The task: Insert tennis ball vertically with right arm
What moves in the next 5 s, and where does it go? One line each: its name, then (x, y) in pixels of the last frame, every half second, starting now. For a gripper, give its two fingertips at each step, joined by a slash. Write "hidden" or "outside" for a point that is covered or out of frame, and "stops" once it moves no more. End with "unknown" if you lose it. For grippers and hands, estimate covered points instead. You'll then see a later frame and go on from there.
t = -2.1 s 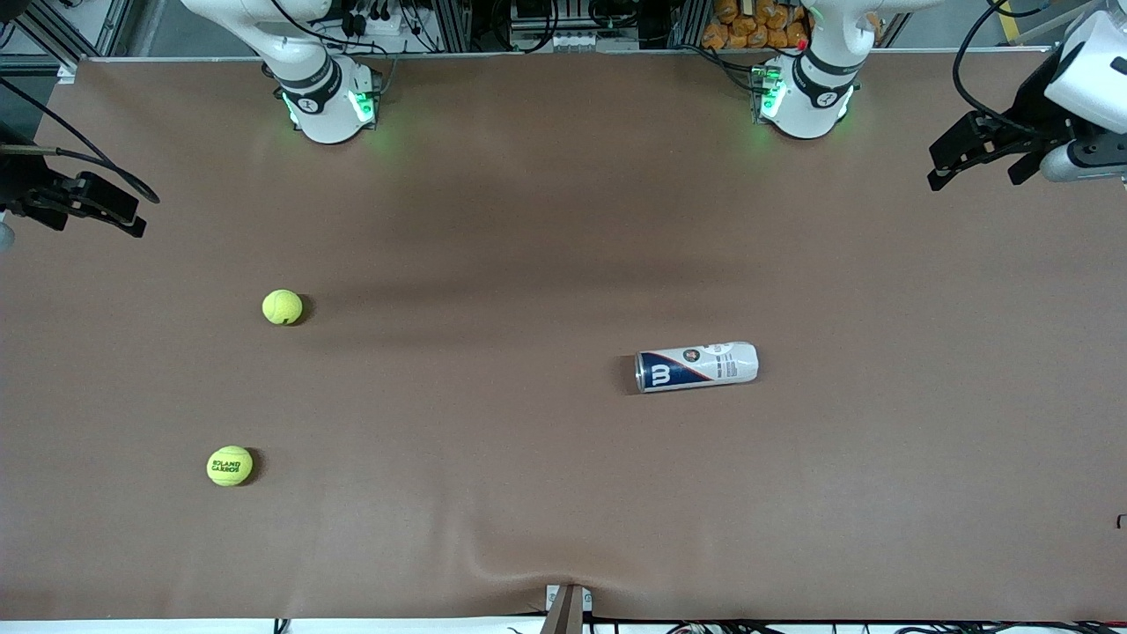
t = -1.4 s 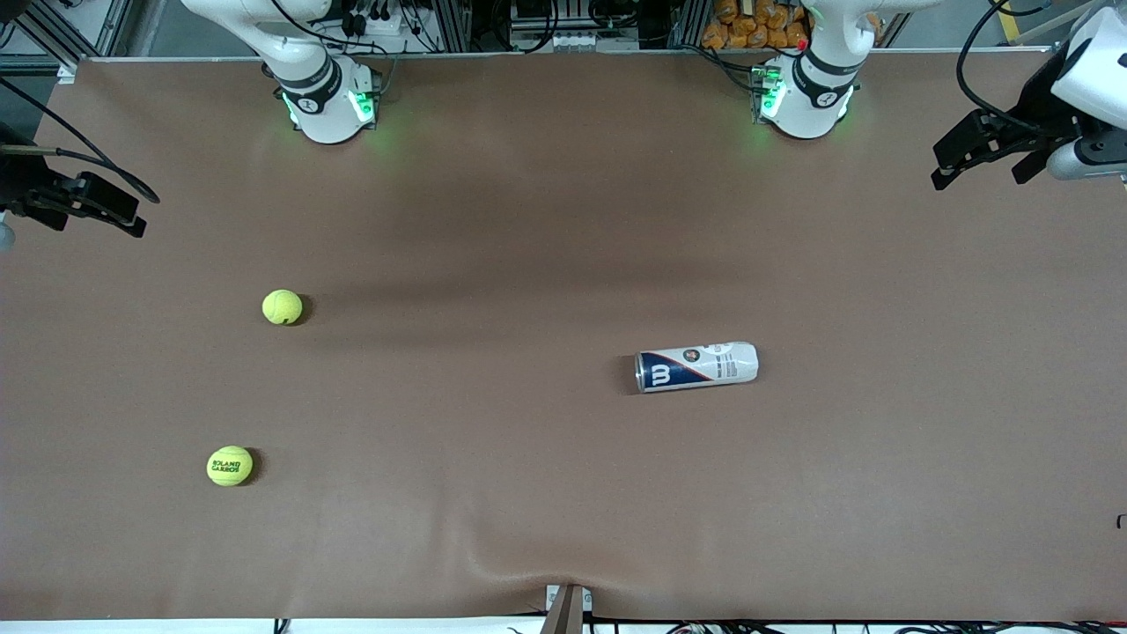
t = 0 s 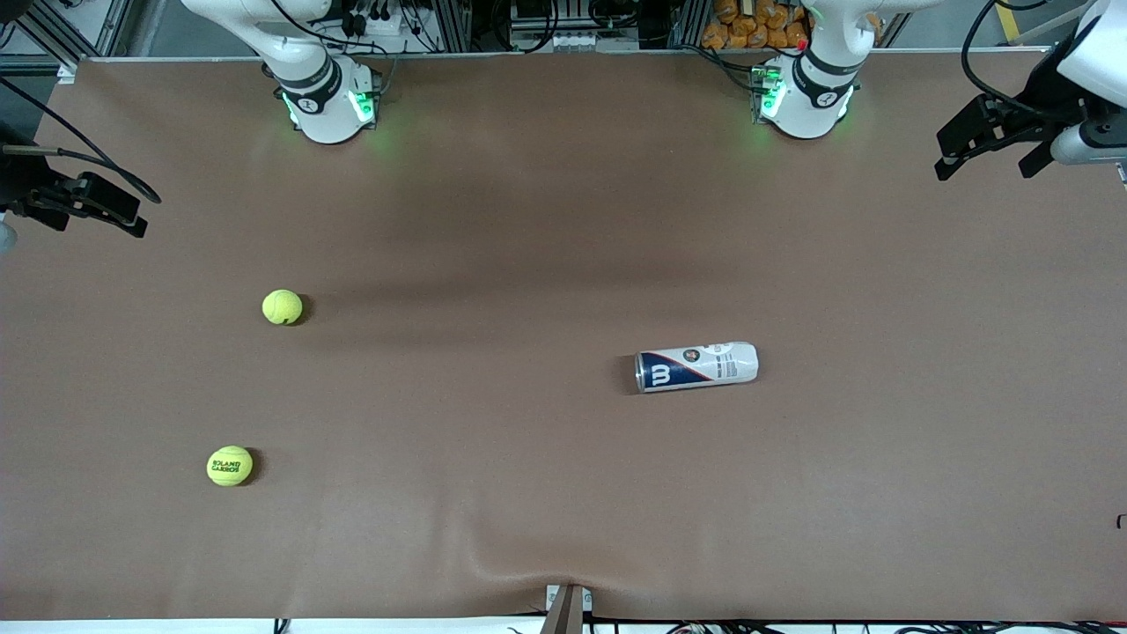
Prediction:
robot's left gripper: (940, 177)/(1017, 174) (928, 182)/(1005, 180) (831, 250)/(901, 256) (759, 281)/(821, 294) (723, 294)/(771, 322) (718, 317)/(743, 362) (710, 323)/(729, 367) stops
robot's right gripper: (70, 225)/(142, 231) (70, 225)/(142, 230) (72, 226)/(144, 231) (74, 227)/(146, 233) (78, 227)/(148, 234) (81, 227)/(150, 234) (88, 231)/(157, 238) (102, 238)/(168, 245) (127, 249)/(188, 256) (157, 266)/(214, 272) (187, 278)/(238, 286)

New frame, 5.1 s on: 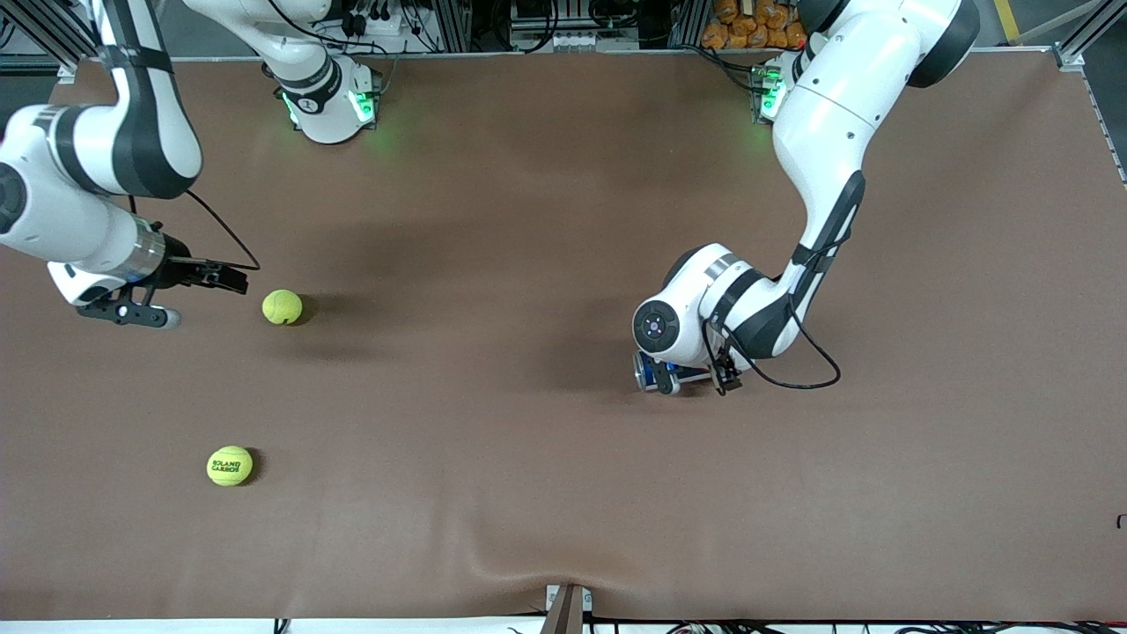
white and blue tennis ball can: (697, 366) (697, 366) (697, 366) (690, 366) (677, 367) (655, 373) (622, 378) (557, 377) (525, 375) (513, 375) (502, 375)
yellow tennis ball: (282, 306) (282, 306) (282, 306) (282, 306) (282, 306) (282, 306) (277, 310) (245, 311) (229, 308) (222, 306) (215, 304)
robot's left gripper: (717, 329)/(734, 371) (723, 329)/(739, 372) (723, 331)/(737, 369) (721, 331)/(733, 364) (708, 338)/(719, 372) (683, 350)/(696, 383) (656, 359)/(671, 393) (585, 367)/(605, 398) (554, 378)/(581, 406) (518, 381)/(551, 406) (494, 372)/(527, 397)
robot's right gripper: (190, 280)/(241, 287) (226, 295)/(272, 301) (241, 306)/(284, 313) (257, 302)/(299, 309) (261, 304)/(302, 310) (261, 304)/(302, 310) (266, 306)/(295, 311) (235, 310)/(265, 317) (190, 306)/(224, 313) (189, 300)/(223, 309) (205, 302)/(240, 314)

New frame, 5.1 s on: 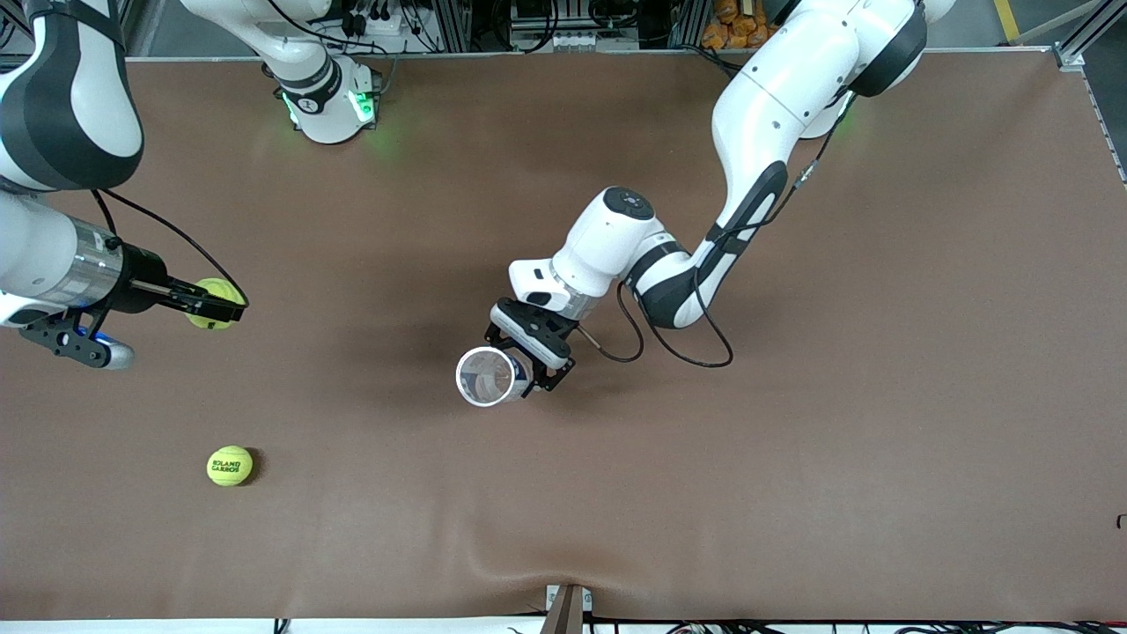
white and blue tennis ball can: (498, 375) (516, 369) (540, 369) (546, 370) stops
yellow tennis ball: (213, 303) (229, 300) (277, 299) (375, 315) (479, 334) (518, 340) (534, 347) (543, 354) (550, 360) stops
robot's left gripper: (489, 369)/(522, 395) (501, 366)/(529, 395) (532, 370)/(554, 401) (537, 368)/(558, 399) stops
robot's right gripper: (204, 300)/(239, 313) (216, 295)/(251, 311) (258, 291)/(290, 311) (368, 309)/(396, 335) (468, 324)/(495, 350) (508, 331)/(539, 352) (520, 338)/(553, 356) (526, 340)/(561, 358) (515, 341)/(562, 365) (421, 359)/(471, 388) (273, 381)/(326, 405)

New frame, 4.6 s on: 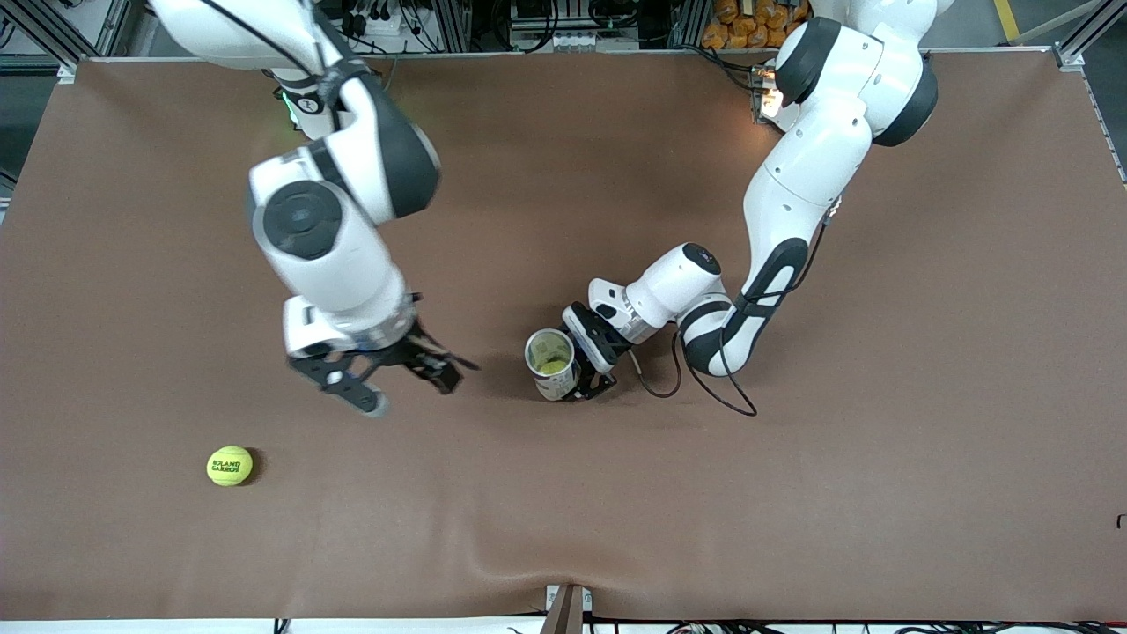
yellow tennis ball with black logo: (229, 465) (229, 465) (229, 465) (229, 465) (229, 465) (232, 467) (229, 475) (263, 453) (371, 408) (479, 359) (535, 344)
robot's right gripper: (395, 359)/(445, 387) (245, 387)/(299, 409) (198, 428)/(249, 441) (186, 458)/(237, 462) (208, 460)/(255, 465) (211, 463)/(258, 469) (216, 472)/(249, 476) (223, 460)/(261, 465) (370, 397)/(406, 412) (472, 345)/(503, 367) (533, 329)/(559, 355)

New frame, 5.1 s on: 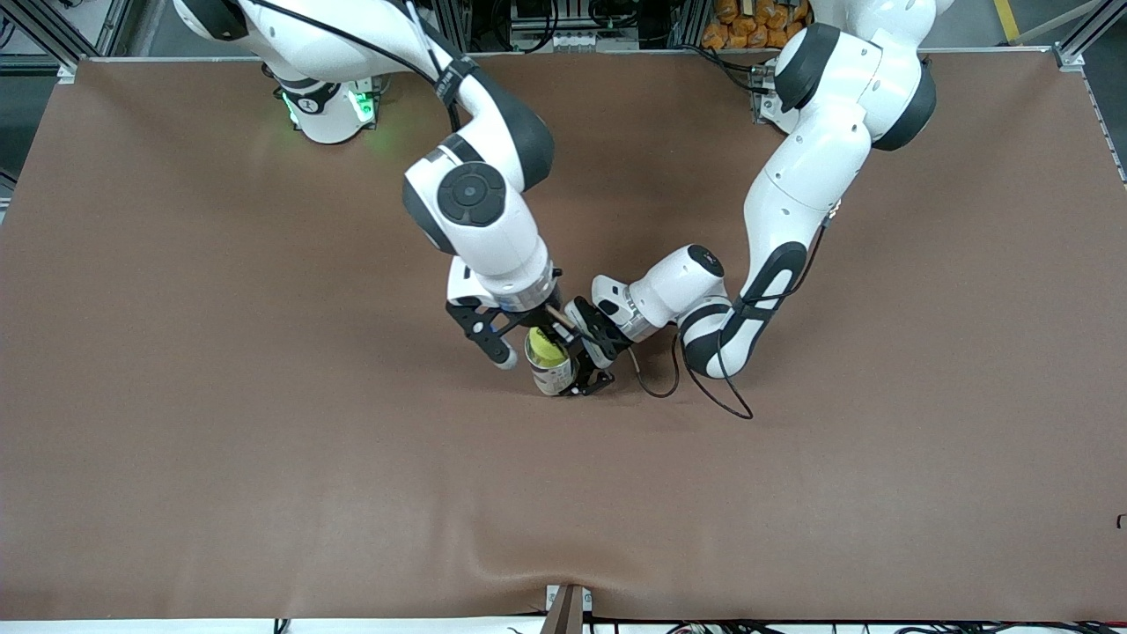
robot's left gripper: (542, 360)/(560, 393) (542, 360)/(560, 393) (542, 360)/(559, 392) (542, 360)/(559, 392) (541, 359)/(560, 393) (541, 358)/(560, 392) (542, 348)/(563, 388) (543, 349)/(563, 388) (552, 346)/(573, 386) (578, 340)/(598, 380) (634, 349)/(658, 388)
robot's right gripper: (542, 326)/(569, 351) (534, 324)/(570, 359) (478, 335)/(518, 371) (388, 330)/(436, 360) (301, 336)/(354, 356) (230, 330)/(288, 337) (122, 311)/(184, 313) (104, 263)/(166, 267) (89, 237)/(156, 239) (72, 218)/(141, 220) (68, 207)/(138, 209)

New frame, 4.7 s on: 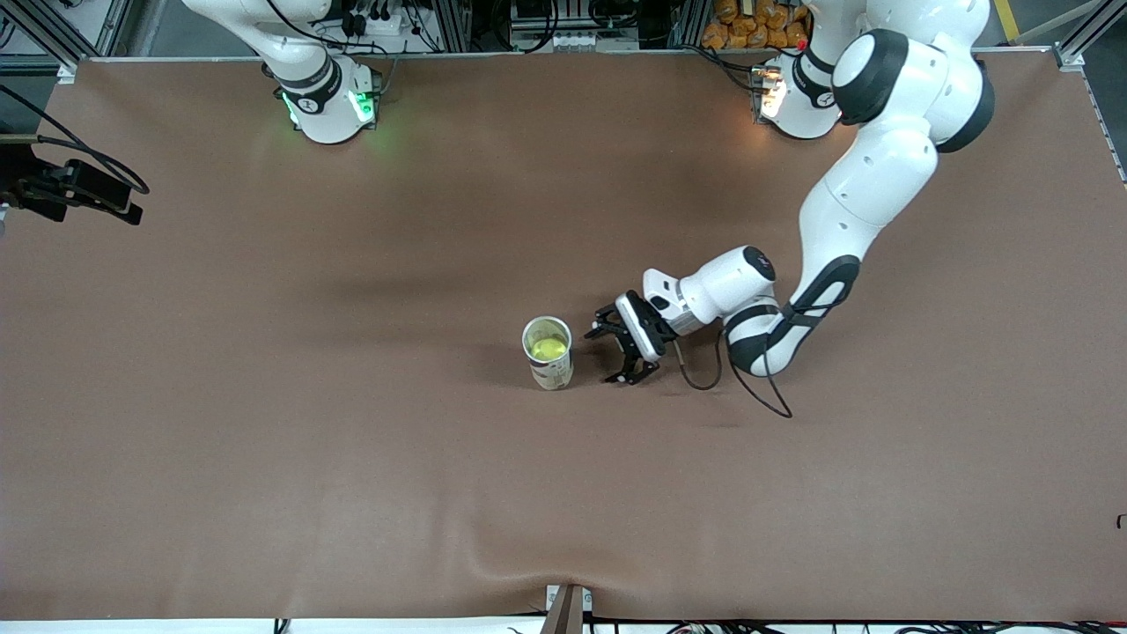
robot's left gripper: (585, 339)/(606, 379) (648, 356)/(675, 395) (651, 371)/(682, 407) (661, 402)/(697, 434) (658, 431)/(699, 455) (657, 457)/(705, 469) (620, 456)/(671, 459) (638, 442)/(690, 438) (684, 390)/(740, 382) (766, 347)/(825, 337) (796, 328)/(859, 322)

